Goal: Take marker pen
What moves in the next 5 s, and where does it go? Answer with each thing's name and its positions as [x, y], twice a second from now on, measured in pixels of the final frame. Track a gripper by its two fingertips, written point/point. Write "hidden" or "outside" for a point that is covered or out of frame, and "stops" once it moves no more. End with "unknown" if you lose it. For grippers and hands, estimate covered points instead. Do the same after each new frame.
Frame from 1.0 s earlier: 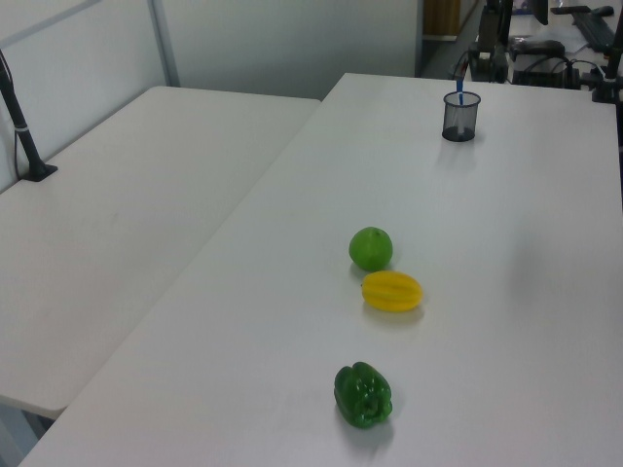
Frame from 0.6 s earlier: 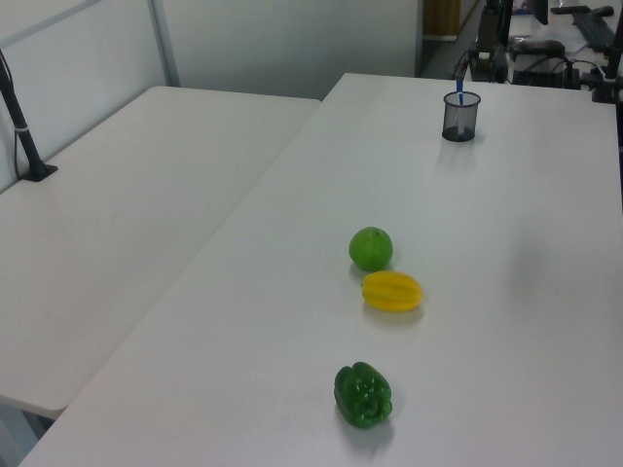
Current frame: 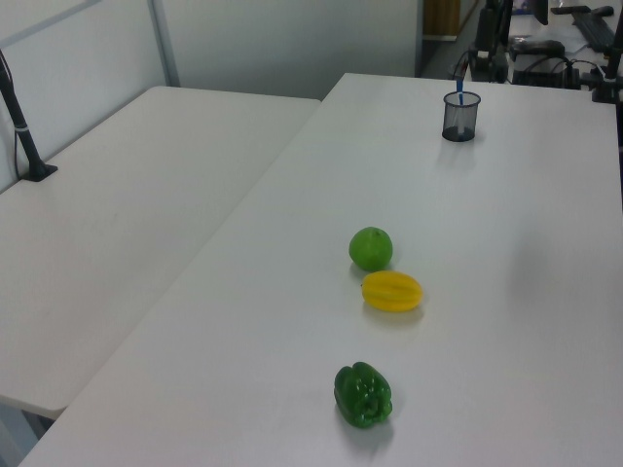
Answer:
blue and white marker pen: [460, 106] [460, 106] [460, 106] [460, 106] [460, 106] [460, 106] [460, 106] [461, 106] [461, 106] [461, 104] [458, 69]
gripper: [488, 57]/[480, 72] [494, 33]/[471, 48] [490, 15]/[455, 23] [476, 33]/[442, 36] [467, 54]/[443, 54] [475, 73]/[452, 74] [472, 85]/[451, 86] [467, 89]/[452, 90] [462, 89]/[455, 89] [461, 86]/[455, 86] [462, 48]/[455, 48]

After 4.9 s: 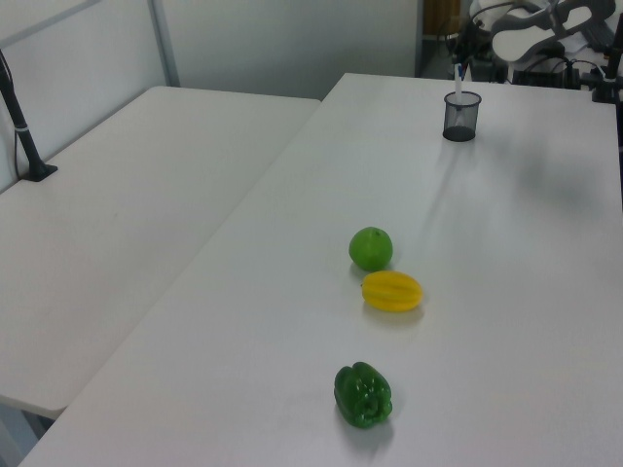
blue and white marker pen: [458, 79] [457, 40] [444, 36] [461, 80] [477, 127] [480, 169] [457, 202] [451, 217] [448, 224] [448, 227] [447, 230]
gripper: [461, 60]/[454, 60] [462, 16]/[456, 16] outside [442, 60]/[436, 61] [462, 114]/[460, 117] [453, 163]/[453, 166] [432, 195]/[431, 198] [422, 216]/[421, 220] [423, 217]/[421, 223] [424, 202]/[416, 221] [435, 140]/[419, 157]

